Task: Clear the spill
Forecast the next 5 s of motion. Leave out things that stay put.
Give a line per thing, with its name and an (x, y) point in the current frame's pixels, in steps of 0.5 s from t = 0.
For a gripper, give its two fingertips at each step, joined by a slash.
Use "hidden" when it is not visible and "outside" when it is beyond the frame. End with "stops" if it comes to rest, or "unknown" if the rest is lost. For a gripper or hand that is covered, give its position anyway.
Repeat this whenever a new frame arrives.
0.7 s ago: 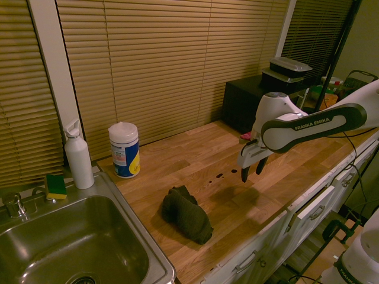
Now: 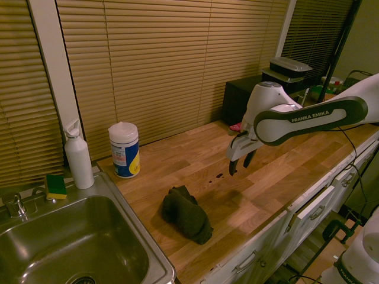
dark green towel: (187, 215) (187, 215) (187, 215) (187, 215) (187, 215) (188, 216) (189, 213) (194, 206) (203, 195) (215, 185) (227, 176)
gripper: (247, 165)/(234, 173) (223, 170)/(210, 180) (206, 179)/(193, 190) (193, 194)/(179, 207) (190, 201)/(176, 215) (188, 199)/(176, 211) (187, 199)/(180, 205) (189, 193)/(187, 196) (199, 183)/(198, 185) (216, 172)/(214, 174) (226, 167)/(225, 168)

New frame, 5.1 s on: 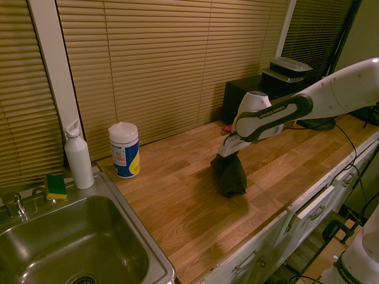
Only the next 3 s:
dark green towel: (230, 173) (237, 170) (223, 180) (215, 188) (204, 195) (192, 202) (184, 208)
gripper: (231, 164)/(229, 165) (237, 161)/(235, 162) (218, 172)/(216, 173) (206, 183)/(204, 185) (193, 191)/(191, 193) (178, 200)/(176, 202) (169, 204)/(167, 207)

